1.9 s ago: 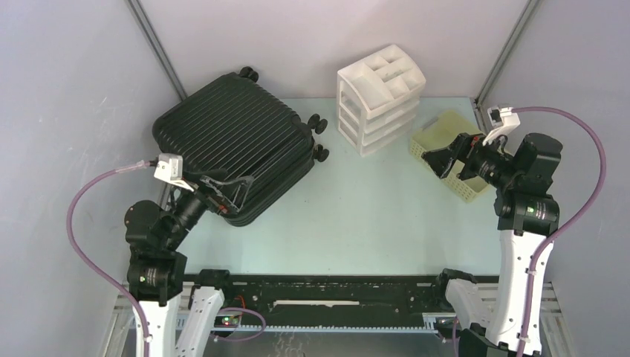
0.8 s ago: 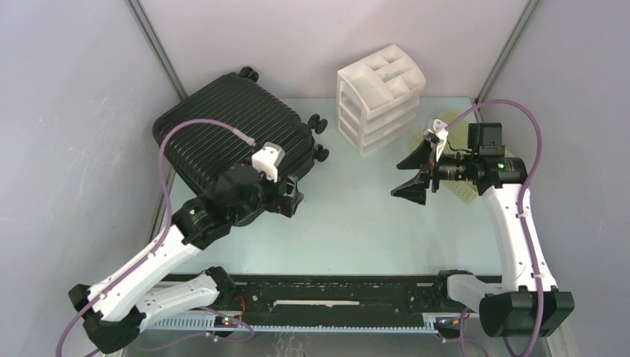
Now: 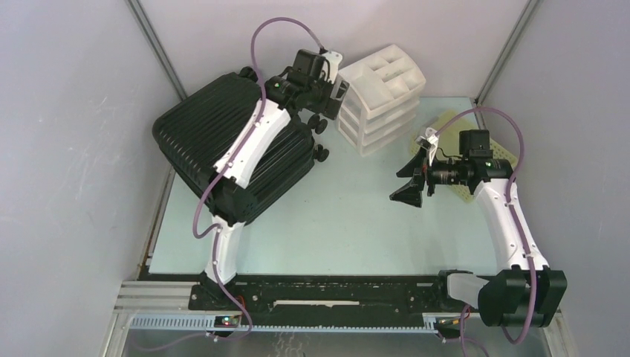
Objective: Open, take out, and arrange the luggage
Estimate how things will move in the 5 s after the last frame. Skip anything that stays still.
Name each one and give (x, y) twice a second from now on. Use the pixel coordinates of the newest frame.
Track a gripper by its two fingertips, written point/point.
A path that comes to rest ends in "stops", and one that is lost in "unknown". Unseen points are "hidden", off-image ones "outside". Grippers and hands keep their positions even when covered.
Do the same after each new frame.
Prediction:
black ribbed suitcase: (236, 146) (236, 146) (236, 146) (239, 154) (242, 165) (244, 173) stops
robot's left gripper: (312, 98)/(337, 110) (315, 110)/(334, 121) (316, 120)/(326, 127) (318, 144)/(327, 154) (324, 186)/(329, 199) (328, 193)/(334, 210) (323, 176)/(337, 200) (285, 195)/(302, 214) (273, 210)/(291, 222) (192, 193)/(225, 184) (177, 178)/(199, 159)
robot's right gripper: (390, 195)/(396, 175) (390, 195)/(396, 176) (390, 195)/(396, 176) (387, 202)/(391, 181) (372, 222)/(370, 200) (370, 220)/(368, 197) (363, 227)/(360, 202) (336, 206)/(331, 177) (321, 218)/(317, 194) (320, 213)/(318, 200) (321, 213)/(318, 200)

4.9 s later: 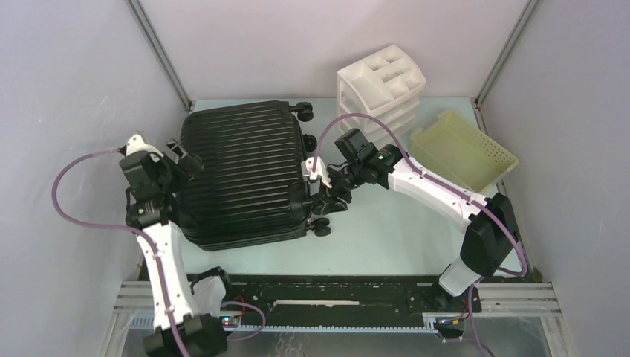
black ribbed suitcase: (244, 173) (245, 173) (264, 162) (279, 153) (284, 148) stops
white drawer organizer: (380, 100) (380, 100) (380, 100) (390, 95) stops
robot's left gripper: (175, 176)/(198, 158) (182, 172)/(199, 155) (208, 150)/(224, 137) (231, 129)/(248, 118) (228, 134)/(250, 128) (309, 220)/(324, 229) (317, 210)/(333, 213) (317, 212)/(326, 212) (319, 211)/(325, 211) (321, 209)/(327, 209) (322, 207)/(323, 207)
robot's right gripper: (321, 213)/(318, 200) (321, 213)/(318, 200) (333, 211)/(332, 199) (342, 202)/(345, 191) (337, 202)/(340, 192) (333, 203)/(337, 194) stops

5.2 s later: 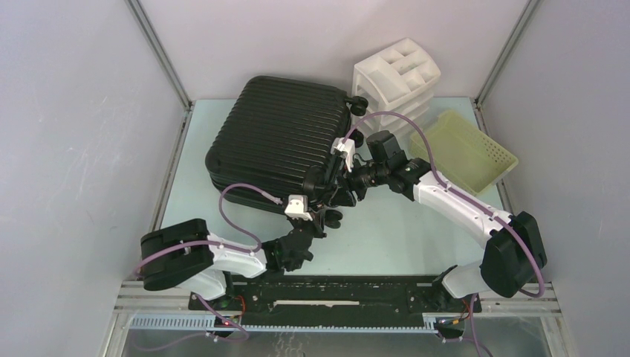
black ribbed suitcase: (280, 147) (280, 147) (281, 148) (288, 152) (302, 158) (314, 161) stops
robot's left gripper: (323, 206)/(323, 206) (317, 210)/(317, 210) (300, 213)/(300, 213) (295, 219)/(295, 219) (293, 223)/(293, 223) (284, 228)/(284, 228) (268, 231)/(268, 231) (254, 223)/(254, 223) (240, 212)/(248, 210) (222, 194)/(248, 186) (228, 158)/(244, 144)
robot's right gripper: (330, 202)/(334, 192) (330, 201)/(334, 191) (334, 201)/(337, 189) (351, 203)/(353, 191) (375, 203)/(376, 190) (392, 201)/(394, 188) (395, 201)/(396, 188) (394, 201)/(396, 188) (394, 201)/(396, 188) (390, 180)/(398, 156) (360, 125)/(381, 124)

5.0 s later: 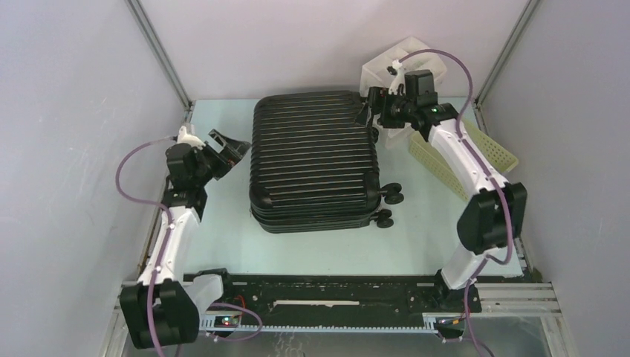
black ribbed suitcase: (317, 162) (312, 162) (300, 164) (303, 163) (317, 161) (324, 159) stops
robot's left gripper: (233, 159)/(248, 144) (240, 169)/(253, 156) (240, 186)/(251, 172) (248, 186)/(260, 174) (280, 191)/(294, 181) (281, 199)/(300, 195) (287, 218)/(302, 225) (305, 223)/(318, 233) (312, 229)/(318, 233) (316, 232)/(316, 232) (309, 231)/(309, 231)
robot's right gripper: (357, 121)/(378, 122) (349, 122)/(365, 124) (319, 115)/(335, 111) (353, 144)/(358, 118) (369, 217)/(368, 206) (380, 192)/(382, 187) (370, 209)/(369, 198) stops

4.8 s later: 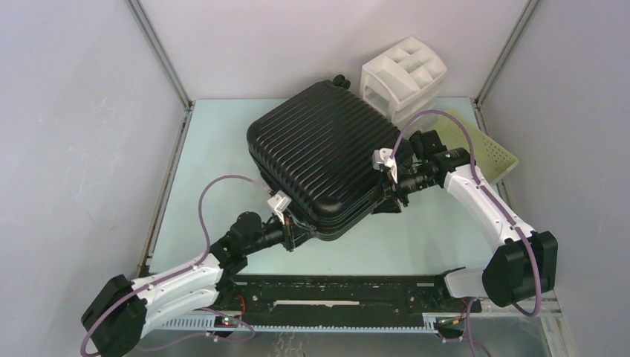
robot's left gripper: (315, 232)/(315, 232) (299, 223)/(299, 223) (276, 201)/(276, 201) (255, 180)/(255, 180) (252, 176)/(252, 176) (251, 176)/(251, 176) (249, 176)/(249, 176) (244, 171)/(244, 171) (236, 151)/(236, 151) (232, 135)/(237, 135) (205, 142)/(220, 133)
robot's right gripper: (370, 212)/(368, 201) (370, 212)/(369, 202) (371, 212)/(369, 201) (371, 211)/(370, 201) (386, 200)/(388, 180) (401, 165)/(398, 141) (395, 163)/(392, 153) (396, 163)/(392, 152) (397, 163)/(392, 152) (395, 165)/(390, 152) (401, 169)/(399, 143)

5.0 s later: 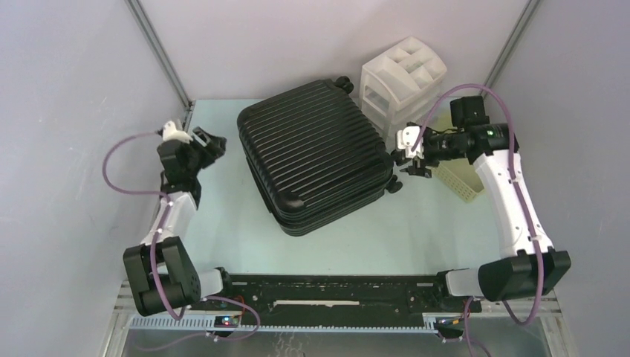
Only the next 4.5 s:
black ribbed suitcase: (315, 156) (315, 156) (316, 157) (313, 164) (309, 169) (317, 168) stops
robot's left gripper: (210, 148)/(224, 138) (247, 184)/(255, 171) (256, 173)/(256, 172) (257, 200)/(257, 200) (266, 212)/(266, 212) (279, 222)/(282, 219) (262, 205)/(285, 209) (225, 154)/(250, 151) (224, 153)/(240, 144) (220, 156)/(224, 153)
robot's right gripper: (400, 170)/(399, 144) (387, 211)/(386, 188) (385, 209)/(385, 187) (383, 200)/(385, 189) (382, 176)/(384, 174) (390, 156)/(396, 149) (383, 187)/(386, 170) (386, 207)/(388, 188) stops

